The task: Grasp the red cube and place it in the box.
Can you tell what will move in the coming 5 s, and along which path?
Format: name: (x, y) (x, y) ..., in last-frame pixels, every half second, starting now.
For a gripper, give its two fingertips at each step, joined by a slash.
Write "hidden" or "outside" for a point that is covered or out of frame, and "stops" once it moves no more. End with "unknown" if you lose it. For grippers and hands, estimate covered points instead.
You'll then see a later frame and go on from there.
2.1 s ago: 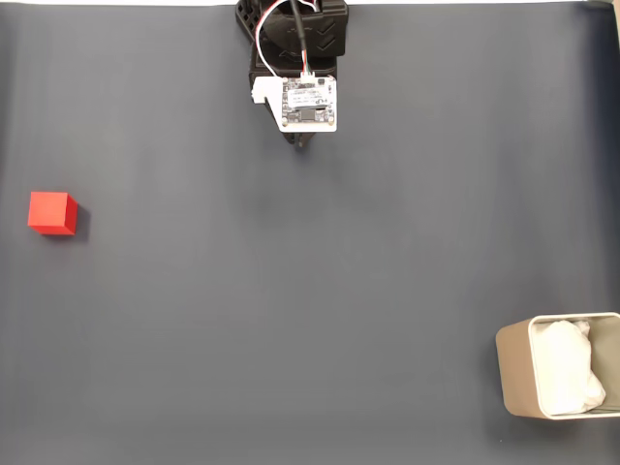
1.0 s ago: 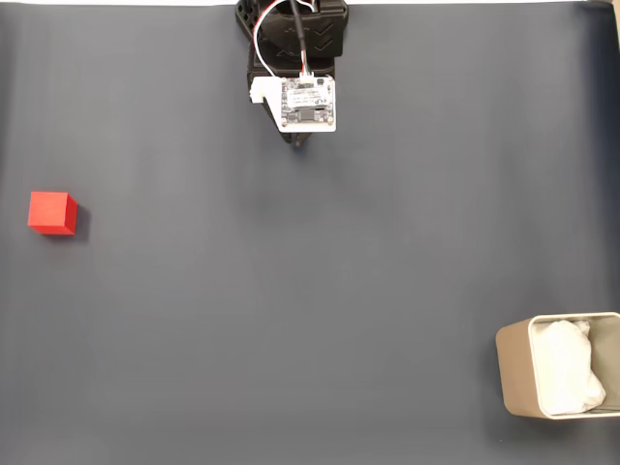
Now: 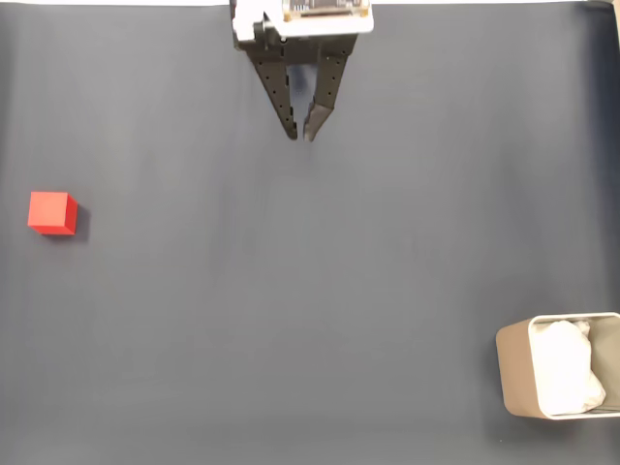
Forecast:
black robot gripper: (294, 139)/(309, 140) (265, 156)/(279, 161) (208, 154)/(220, 161) (148, 147)/(158, 155) (88, 139)/(96, 150) (56, 145)/(67, 163) (51, 152)/(76, 185) (53, 161)/(87, 202) (52, 173)/(99, 224) (51, 185)/(103, 241) (53, 193)/(105, 248)

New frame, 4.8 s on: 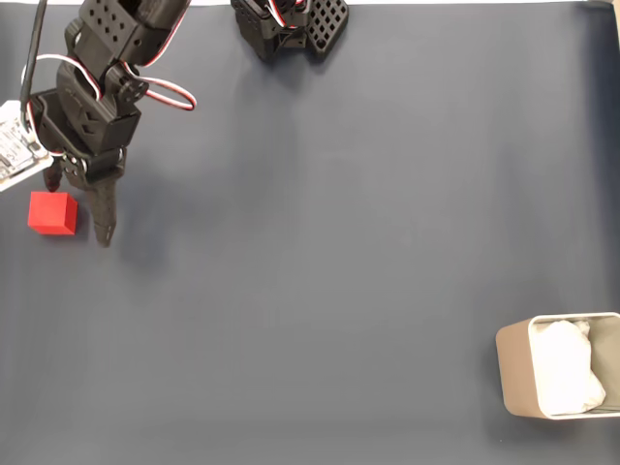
red cube: (52, 213) (52, 213) (54, 226) (54, 233) (57, 243) (56, 243) (57, 243) (59, 244) (92, 267) (132, 296) (232, 305)
black robot gripper: (52, 192)/(105, 246) (55, 196)/(107, 251) (46, 206)/(100, 265) (41, 216)/(97, 274) (43, 229)/(99, 285) (42, 231)/(76, 273) (43, 232)/(68, 269) (45, 233)/(70, 269) (75, 259)/(108, 291) (113, 292)/(155, 319) (210, 307)/(258, 321)

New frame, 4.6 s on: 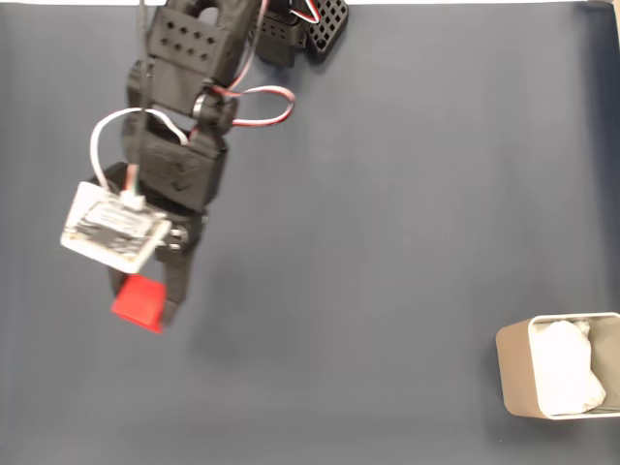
red cube: (140, 302) (255, 306) (370, 310) (439, 320) (495, 332) (552, 344) (577, 347) (594, 352) (598, 357) (599, 355) (591, 355)
black robot gripper: (120, 298)/(165, 325) (233, 309)/(282, 321) (346, 320)/(399, 317) (415, 334)/(468, 323) (473, 349)/(525, 332) (532, 363)/(582, 341) (557, 368)/(606, 342) (576, 374)/(618, 346) (580, 378)/(618, 349) (583, 376)/(618, 346) (585, 377)/(618, 337)

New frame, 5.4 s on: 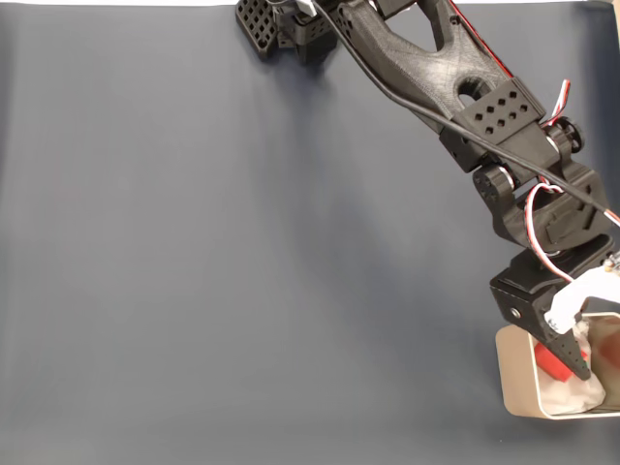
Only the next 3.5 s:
black robot gripper: (587, 379)/(618, 320) (588, 381)/(618, 322) (584, 384)/(618, 331) (459, 400)/(486, 383) (336, 326)/(350, 327) (299, 218)/(312, 219) (292, 156)/(301, 159) (291, 144)/(299, 147)

